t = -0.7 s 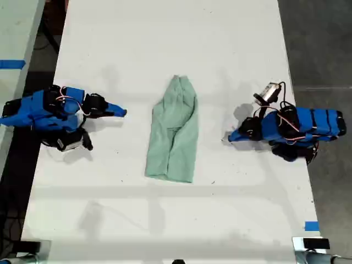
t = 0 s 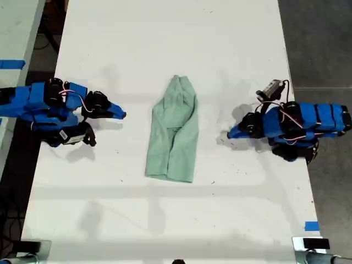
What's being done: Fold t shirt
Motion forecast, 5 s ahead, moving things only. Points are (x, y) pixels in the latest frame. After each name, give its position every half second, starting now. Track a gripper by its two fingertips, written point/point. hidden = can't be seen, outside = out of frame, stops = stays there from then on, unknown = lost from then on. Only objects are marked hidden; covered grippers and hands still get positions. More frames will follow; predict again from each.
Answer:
green t-shirt: (174, 133) (174, 133) (174, 133) (174, 132) (173, 131) (176, 113) stops
robot's left gripper: (126, 116)/(126, 116) (138, 156)/(147, 157) (149, 163)/(158, 165) (155, 166)/(155, 167) (162, 149)/(162, 149) (162, 80)/(168, 75) (141, 66)/(141, 66) (121, 135)/(121, 135) (120, 132)/(122, 131) (121, 130)/(123, 128) (121, 130)/(123, 128)
robot's right gripper: (229, 135)/(229, 135) (191, 157)/(194, 158) (189, 163)/(200, 164) (185, 170)/(186, 170) (178, 155)/(179, 155) (208, 85)/(215, 93) (230, 99)/(230, 99) (234, 142)/(234, 142) (240, 153)/(243, 152) stops

